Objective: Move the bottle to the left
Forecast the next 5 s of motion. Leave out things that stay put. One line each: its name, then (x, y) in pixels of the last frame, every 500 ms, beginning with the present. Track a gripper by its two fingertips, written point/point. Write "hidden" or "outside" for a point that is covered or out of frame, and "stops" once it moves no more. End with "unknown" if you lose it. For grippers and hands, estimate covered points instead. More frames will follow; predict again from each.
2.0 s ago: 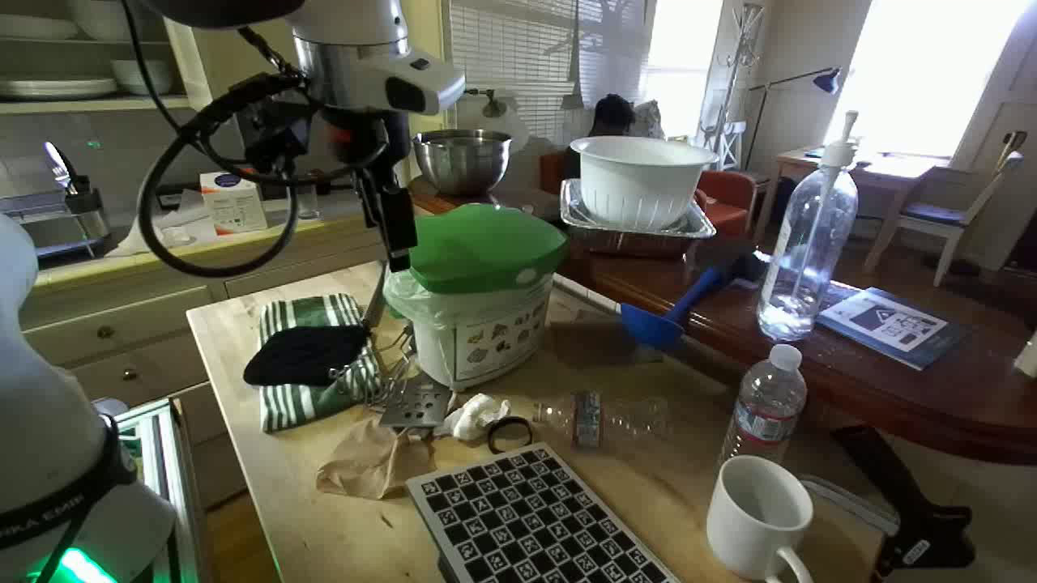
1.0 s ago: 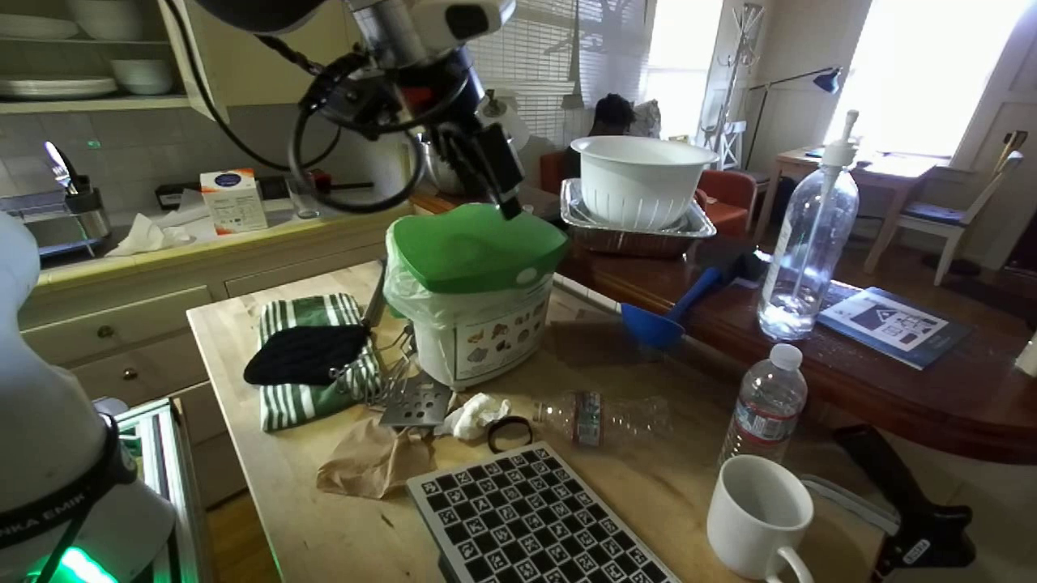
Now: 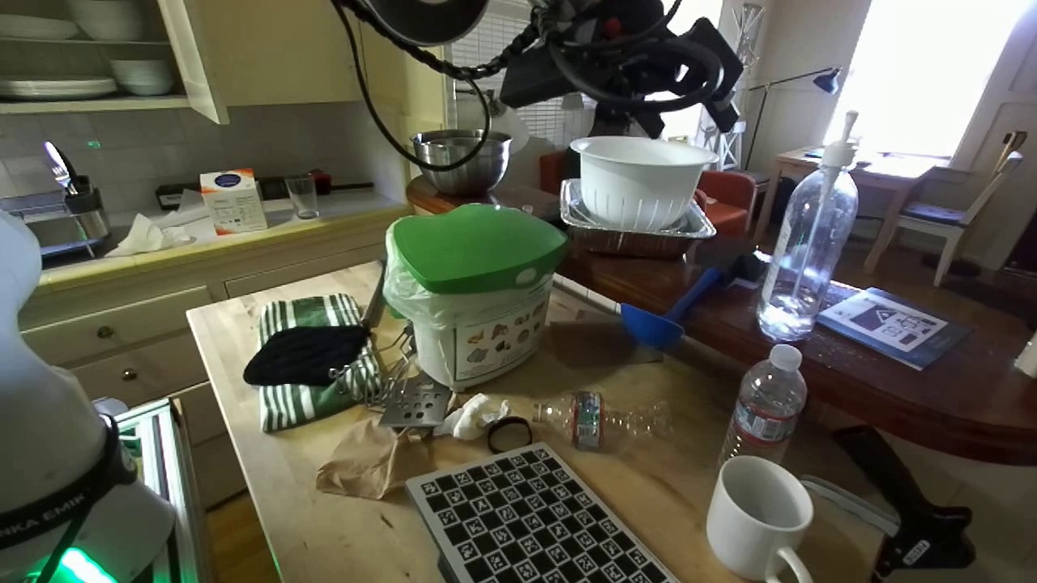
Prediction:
tall clear bottle with white nozzle: (809, 245) (809, 245) (809, 245) (809, 245) (809, 245) (809, 245) (809, 245) (809, 244) (804, 222) (770, 161) (711, 149)
gripper: (728, 125)/(660, 134) (757, 82)/(682, 97) (815, 72)/(726, 84) (838, 110)/(745, 117) (836, 115)/(744, 117) (862, 146)/(768, 141) (886, 144)/(798, 140) (856, 158)/(821, 156) (856, 147)/(823, 145) (821, 46)/(785, 46) (741, 28)/(703, 28)

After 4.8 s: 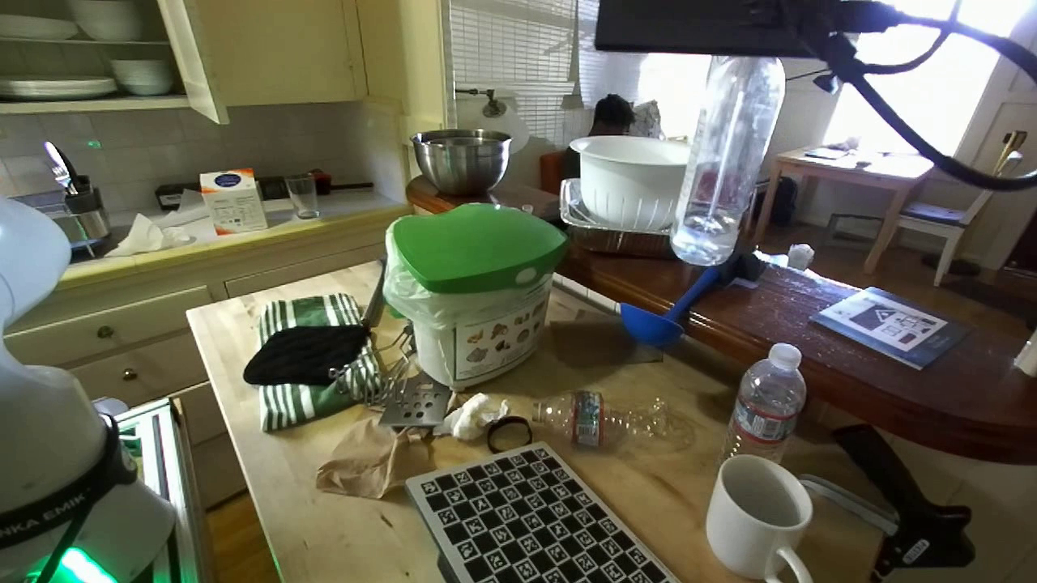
tall clear bottle with white nozzle: (728, 146) (687, 155) (682, 167) (681, 180) (679, 193) (595, 131) (510, 70) (476, 75) (478, 74) (502, 75) (512, 81)
gripper: (777, 30)/(739, 30) (732, 30)/(695, 30) (736, 37)/(699, 37) (743, 47)/(705, 46) (743, 57)/(702, 54) (658, 16)/(623, 17) outside (463, 0)/(441, 3) outside/(448, 1) outside (518, 18)/(502, 19)

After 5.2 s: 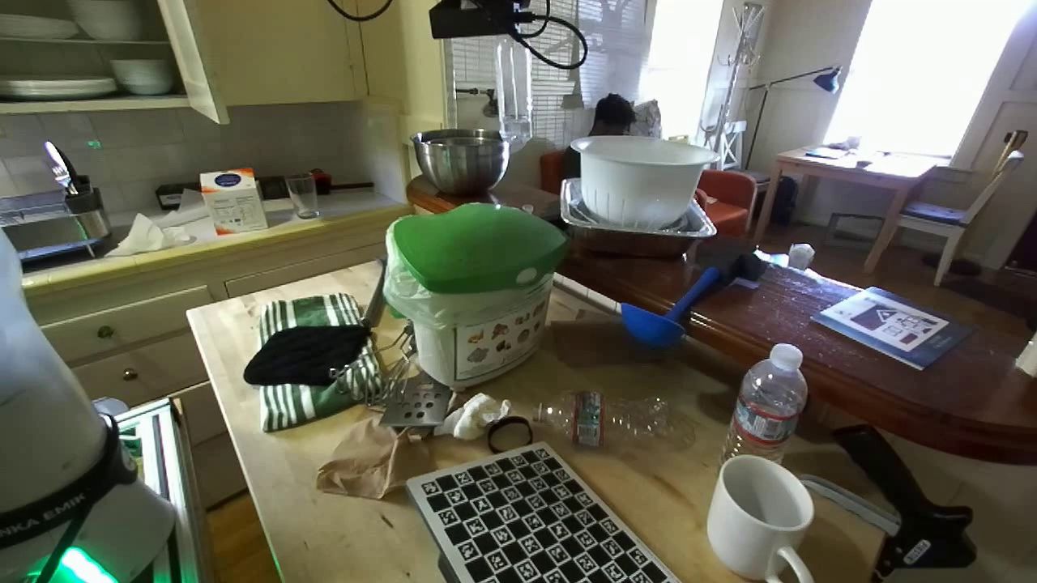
tall clear bottle with white nozzle: (514, 84) (519, 113) (527, 138) (535, 143) (538, 153) (541, 157) (538, 157) stops
gripper: (520, 14)/(503, 15) (523, 48)/(507, 49) (535, 76)/(520, 77) (539, 83)/(525, 84) (541, 93)/(526, 95) (542, 100)/(527, 102) (540, 106)/(526, 108) (539, 106)/(524, 107) (533, 106)/(519, 106) (530, 105)/(516, 106) (536, 106)/(507, 109)

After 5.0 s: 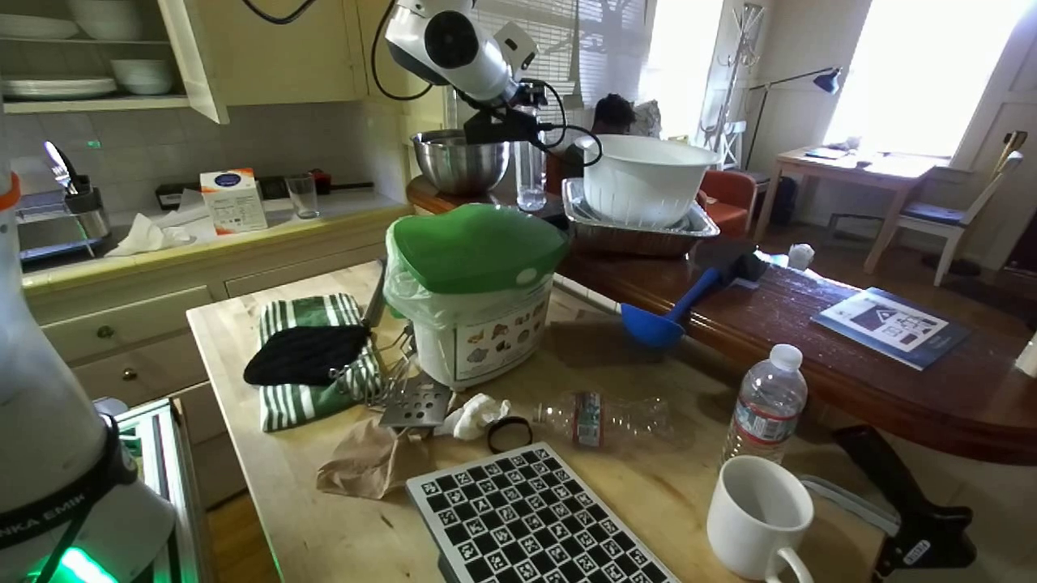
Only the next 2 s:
gripper: (536, 106)/(507, 109) (528, 105)/(487, 104) (509, 140)/(465, 136) (487, 129)/(438, 120) (485, 133)/(436, 123)

